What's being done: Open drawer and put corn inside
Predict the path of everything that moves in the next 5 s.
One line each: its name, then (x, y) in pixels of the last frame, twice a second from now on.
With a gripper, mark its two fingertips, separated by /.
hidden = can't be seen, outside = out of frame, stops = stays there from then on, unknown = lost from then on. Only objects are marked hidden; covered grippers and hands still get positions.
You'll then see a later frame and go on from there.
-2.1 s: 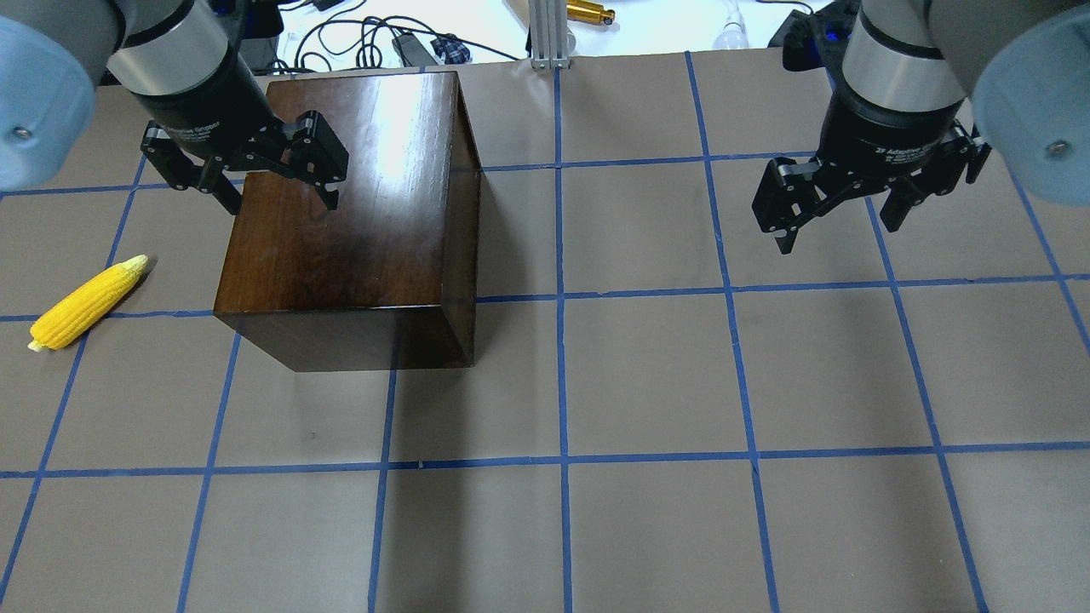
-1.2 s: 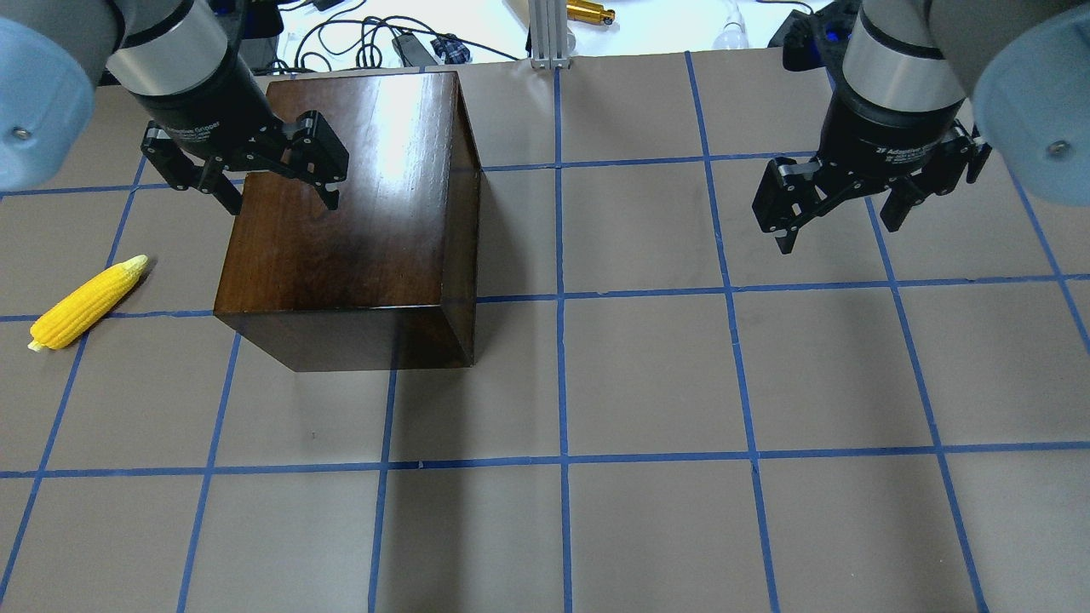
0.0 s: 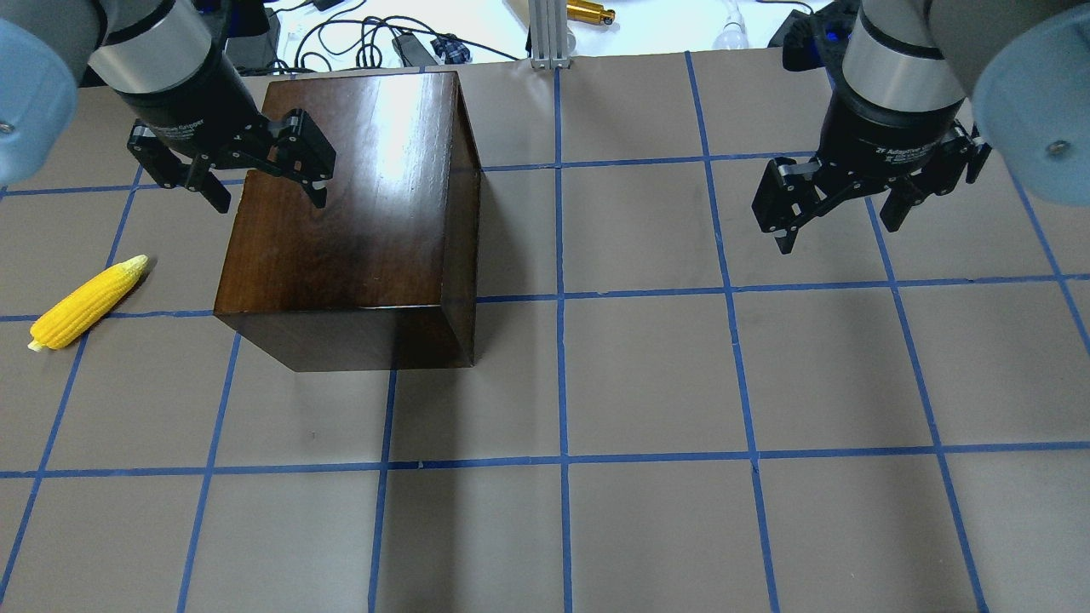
robot's left gripper: (230, 205)/(317, 199) (133, 205)/(220, 194) (23, 230)/(108, 210) (35, 243)/(108, 229) (89, 255)/(152, 243) (137, 237)/(187, 227) (184, 218)/(228, 205) (204, 221)/(247, 208) (214, 226)/(256, 214) stops

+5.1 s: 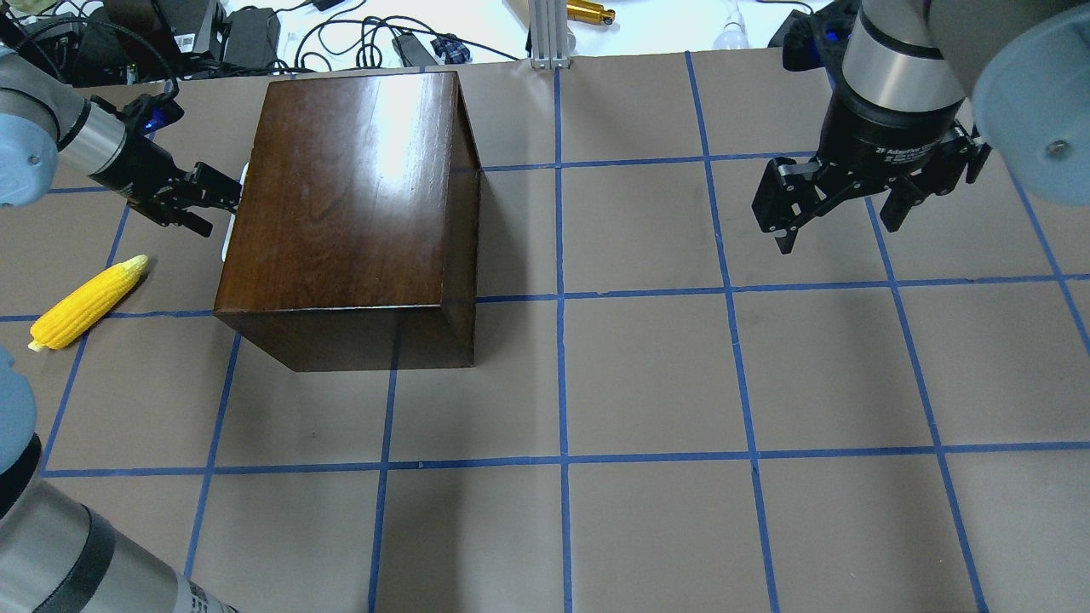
wooden drawer with handle: (327, 215) (314, 215) (291, 217) (274, 218) (260, 219) (246, 219) (239, 220) stops
robot's left gripper: (213, 231)/(254, 219) (197, 233)/(238, 219) (175, 237)/(216, 221) (157, 241)/(198, 224) (141, 245)/(181, 227) (124, 250)/(164, 232) (111, 255)/(151, 236) (97, 241)/(139, 222) (52, 241)/(103, 226) (6, 252)/(65, 246) (15, 264)/(73, 264)

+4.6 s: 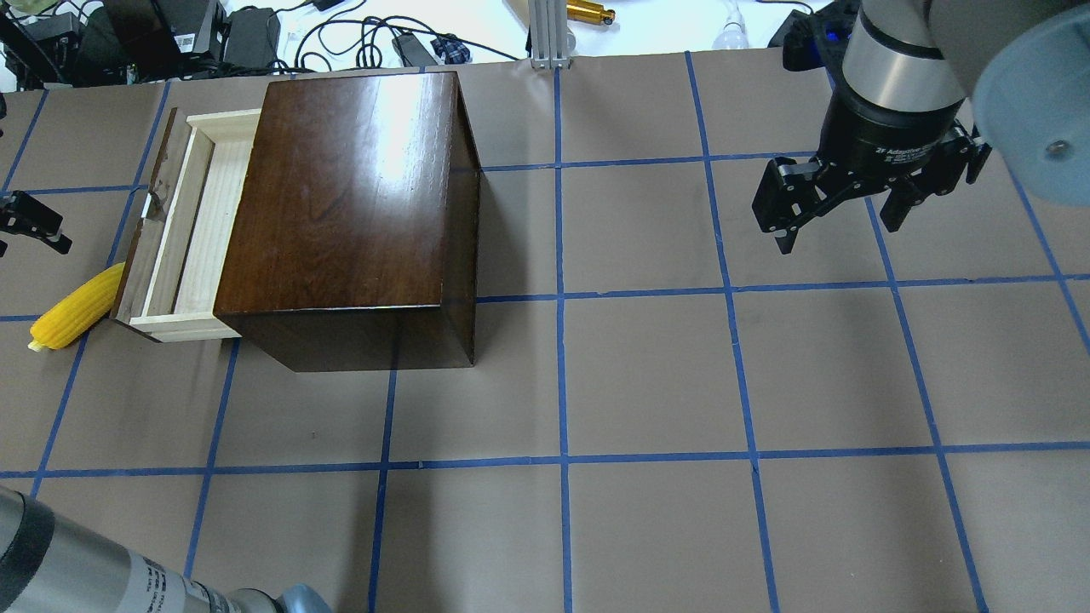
yellow corn cob: (89, 303) (89, 303) (89, 303) (89, 303) (89, 303) (89, 303) (85, 300) (81, 298) (80, 298) (78, 254) (76, 209)
robot's left gripper: (6, 253)/(65, 249) (18, 267)/(76, 268) (42, 286)/(95, 288) (49, 296)/(101, 299) (57, 303)/(108, 307) (67, 308)/(117, 311) (73, 308)/(115, 310) (83, 309)/(106, 310) (82, 308)/(105, 310) (73, 288)/(77, 289) (73, 243)/(77, 243)

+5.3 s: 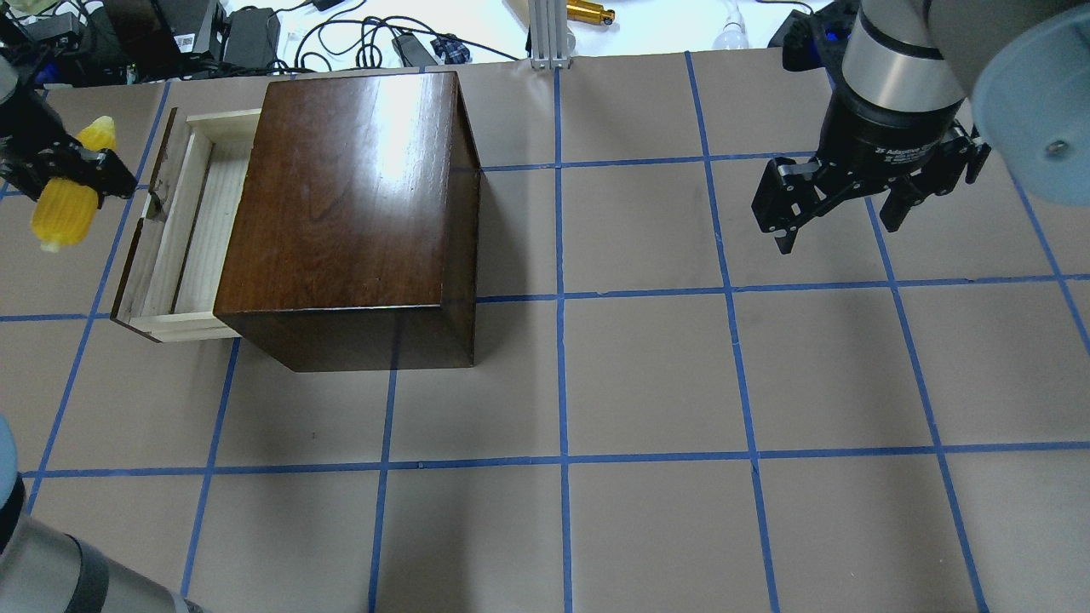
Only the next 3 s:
yellow corn cob: (75, 184) (143, 166) (169, 184) (209, 222) (205, 224) stops
robot's left gripper: (105, 214)/(109, 214) (174, 193)/(178, 192) (162, 193)/(195, 190) (141, 174)/(212, 169) (197, 169)/(278, 164) (246, 216)/(333, 209) (246, 219)/(334, 211)

